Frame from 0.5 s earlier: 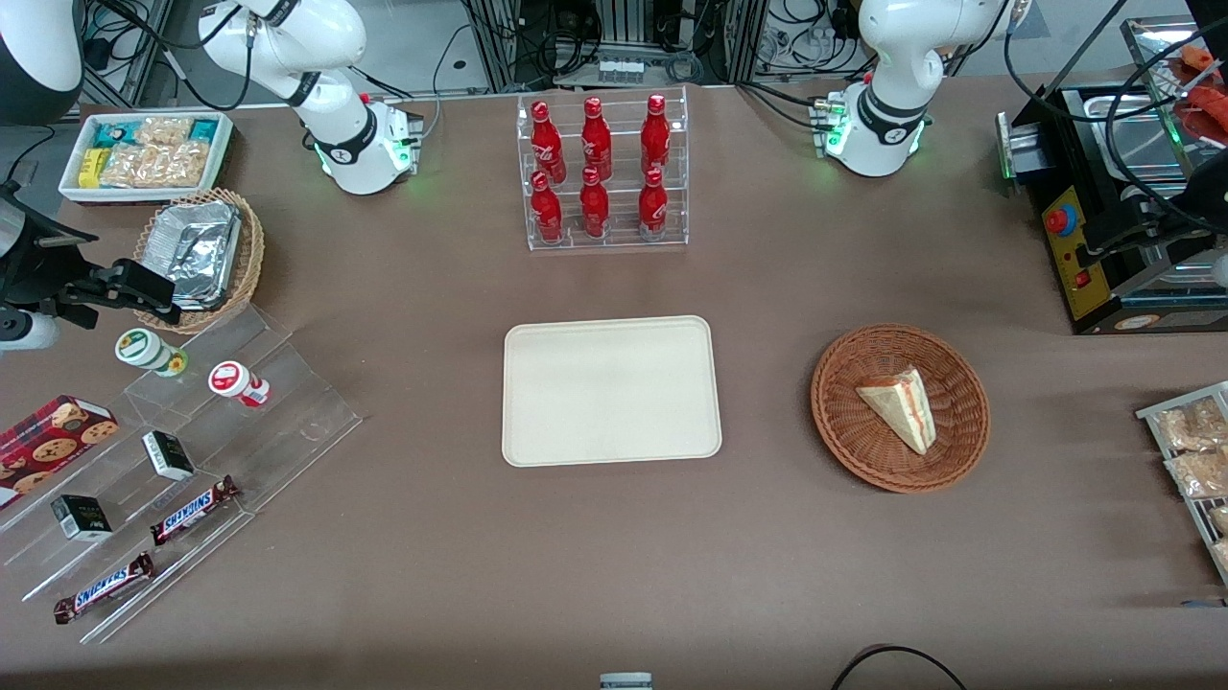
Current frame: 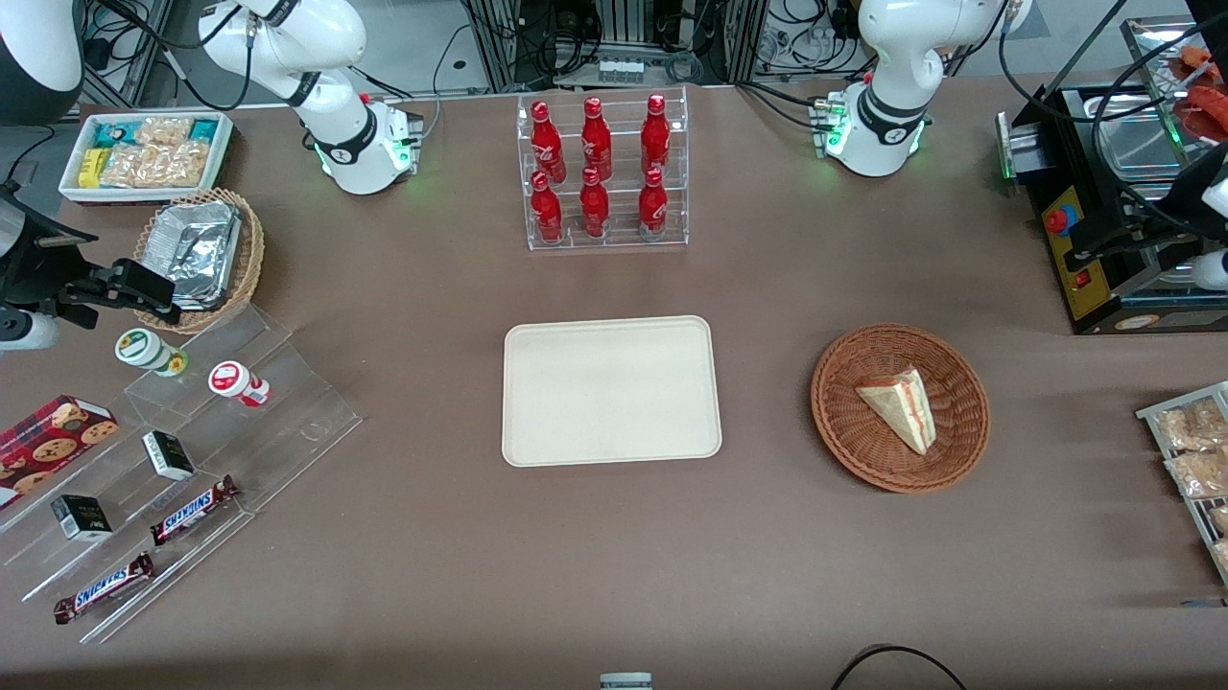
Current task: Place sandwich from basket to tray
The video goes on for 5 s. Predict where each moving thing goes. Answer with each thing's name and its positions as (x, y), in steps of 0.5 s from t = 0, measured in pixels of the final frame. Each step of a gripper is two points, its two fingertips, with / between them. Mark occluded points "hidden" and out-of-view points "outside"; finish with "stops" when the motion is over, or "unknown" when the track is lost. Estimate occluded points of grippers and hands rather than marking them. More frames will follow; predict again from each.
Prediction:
triangular sandwich: (902, 408) (902, 408) (902, 408) (902, 408) (902, 408) (902, 410) (902, 412) (849, 411) (775, 408) (702, 405) (643, 389)
gripper: (1069, 265)/(1155, 263) (1056, 308)/(1137, 306) (995, 363)/(1061, 353) (926, 395)/(978, 375) (896, 407)/(942, 385) (889, 401)/(933, 378) (887, 398)/(918, 381) (901, 404)/(915, 397) (816, 390)/(827, 388) (691, 361)/(701, 359) (635, 347)/(644, 346)

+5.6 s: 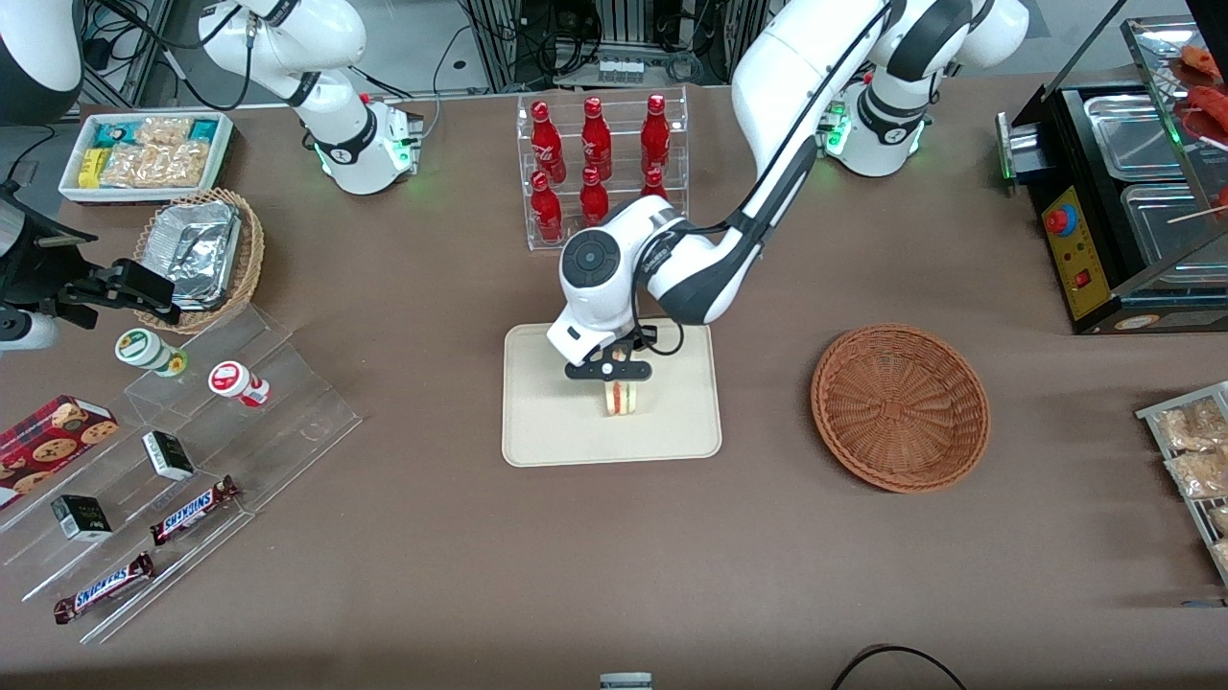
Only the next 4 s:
gripper: (615, 353)/(625, 353) (604, 359)/(613, 359) (590, 359)/(626, 358) (612, 348)/(670, 342) (729, 341)/(798, 331) (872, 308)/(949, 303) (991, 271)/(1071, 272) (1027, 270)/(1108, 269) (1045, 284)/(1127, 283)

